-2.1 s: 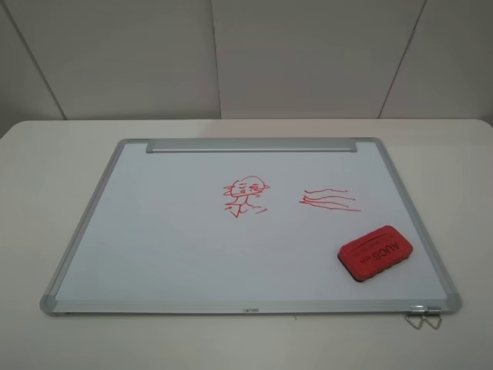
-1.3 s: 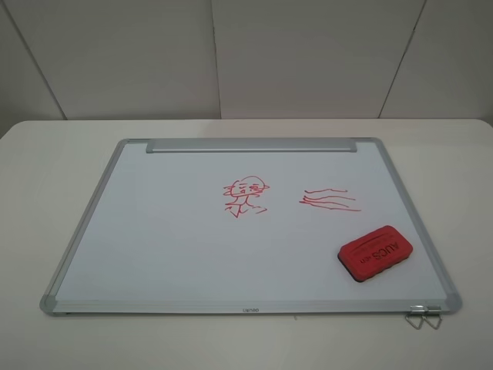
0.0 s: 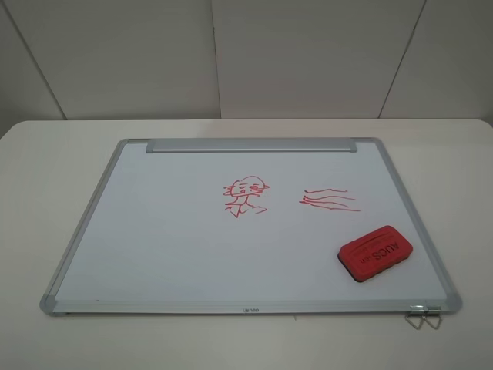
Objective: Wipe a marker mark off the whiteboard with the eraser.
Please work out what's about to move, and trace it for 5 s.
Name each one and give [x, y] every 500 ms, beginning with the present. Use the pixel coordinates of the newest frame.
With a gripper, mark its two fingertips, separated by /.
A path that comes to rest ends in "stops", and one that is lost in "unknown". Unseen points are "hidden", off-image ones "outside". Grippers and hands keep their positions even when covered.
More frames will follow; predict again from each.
black robot gripper: outside outside [429, 230]/[491, 274] [417, 239]/[486, 276] [372, 220]/[433, 262] [365, 221]/[421, 264] [359, 222]/[409, 266] [355, 225]/[402, 269] [354, 229]/[398, 274] [353, 233]/[394, 277] [354, 237]/[389, 276]

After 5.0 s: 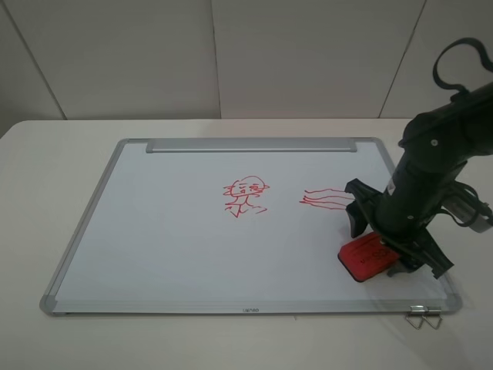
red whiteboard eraser: [375, 253] [363, 231] [350, 206] [336, 180] [259, 193] [214, 204] [206, 210] [215, 206] [251, 181] [271, 170] [263, 183]
black robot gripper: [354, 237]/[388, 276] [345, 225]/[376, 244] [331, 206]/[365, 211] [316, 187]/[354, 178] [240, 203]/[275, 187] [198, 215]/[230, 197] [192, 221]/[223, 203] [201, 217]/[232, 200] [237, 190]/[265, 178] [256, 179]/[283, 168] [249, 192]/[277, 179]

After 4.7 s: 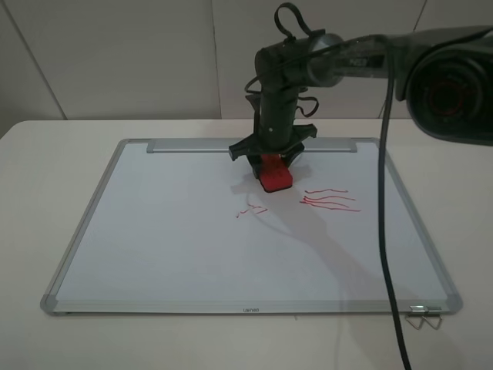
red whiteboard eraser: [272, 170] [258, 190] [222, 219] [220, 222] [249, 202] [272, 189] [268, 168] [322, 168] [385, 205] [400, 232] [402, 247]
black robot gripper: [257, 178]/[284, 167] [244, 201]/[273, 185] [207, 232]/[239, 211] [205, 235]/[237, 214] [235, 214]/[265, 195] [258, 199]/[287, 182] [250, 179]/[283, 164] [300, 178]/[339, 167] [360, 211]/[404, 206] [375, 236]/[420, 233] [378, 251]/[423, 248]

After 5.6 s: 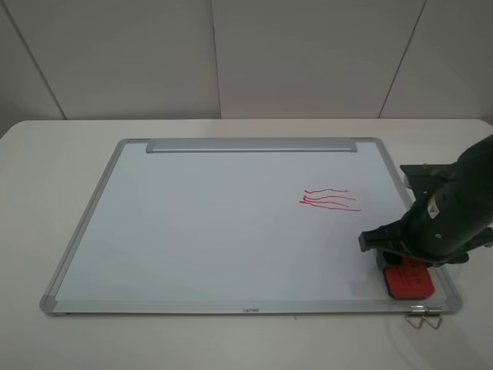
black robot gripper: [381, 269]/[425, 266] [378, 270]/[424, 266] [371, 268]/[431, 262] [392, 214]/[437, 213] [402, 186]/[441, 187] outside outside outside outside outside outside

